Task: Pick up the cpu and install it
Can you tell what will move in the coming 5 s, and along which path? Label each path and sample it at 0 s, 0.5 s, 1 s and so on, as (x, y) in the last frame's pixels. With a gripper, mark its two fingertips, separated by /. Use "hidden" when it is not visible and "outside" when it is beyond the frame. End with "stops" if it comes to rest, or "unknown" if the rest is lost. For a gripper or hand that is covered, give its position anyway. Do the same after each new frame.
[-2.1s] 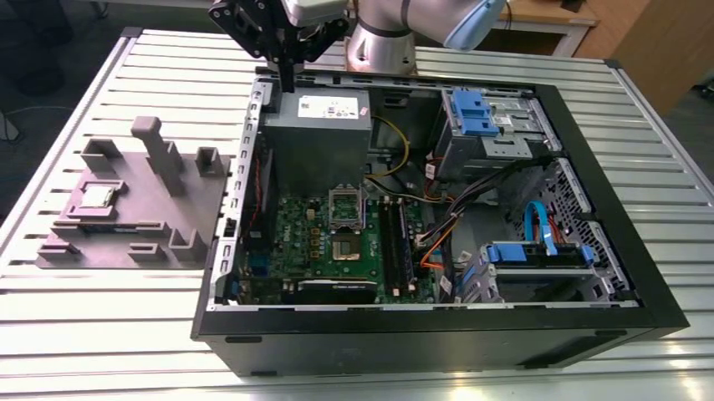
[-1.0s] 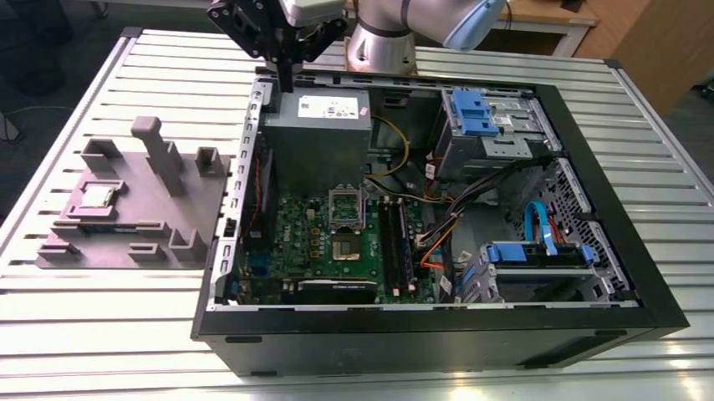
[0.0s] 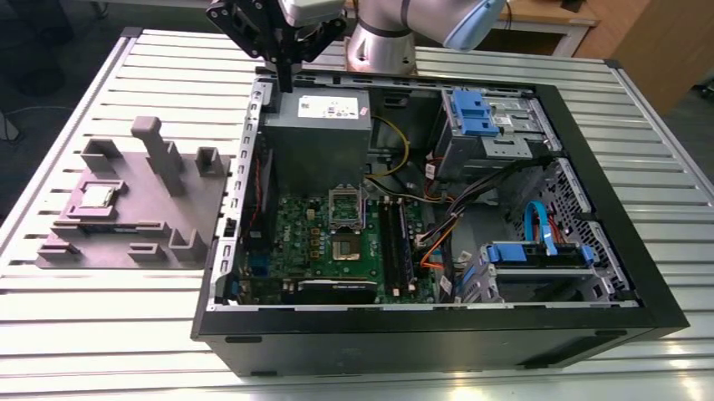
gripper: (288, 88)/(287, 88) (287, 88)/(287, 88) (286, 88)/(286, 88) (282, 88)/(282, 88) (280, 88)/(279, 88) (278, 88)/(278, 88) (277, 88)/(277, 88) stops

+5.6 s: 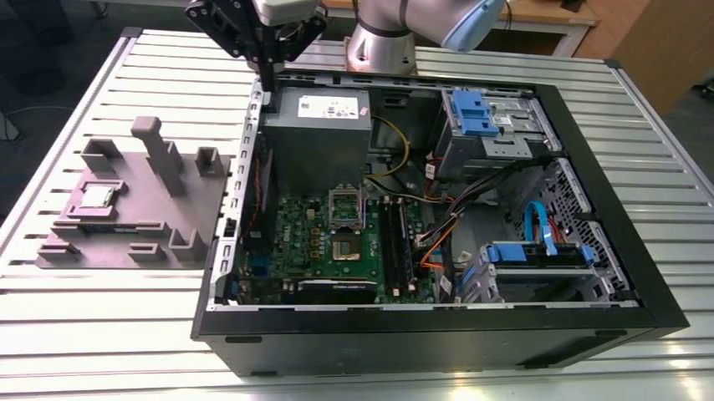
gripper: (271, 88)/(271, 88) (269, 88)/(269, 88) (268, 88)/(268, 88) (267, 88)/(266, 88) (265, 88)/(265, 88) (263, 88)/(263, 88) (261, 88)/(261, 88) (260, 88)/(259, 88) (258, 88)/(257, 87) stops

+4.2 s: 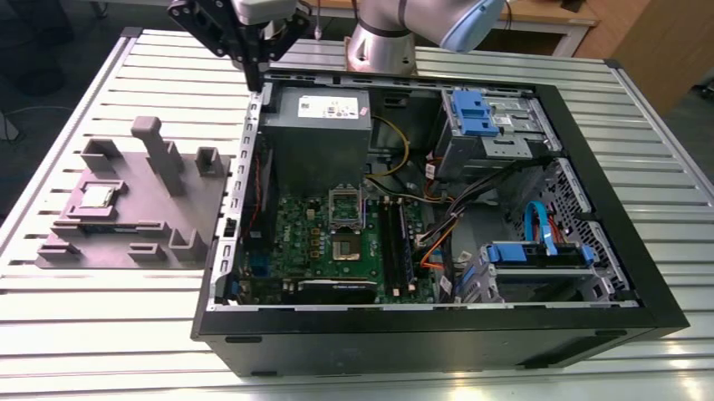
gripper: (257, 88)/(257, 87) (255, 87)/(255, 87) (253, 87)/(253, 87) (251, 87)/(251, 87) (249, 87)/(249, 87) (248, 87)/(248, 87) (246, 87)/(245, 87) (243, 87)/(243, 87) (240, 87)/(240, 87) stops

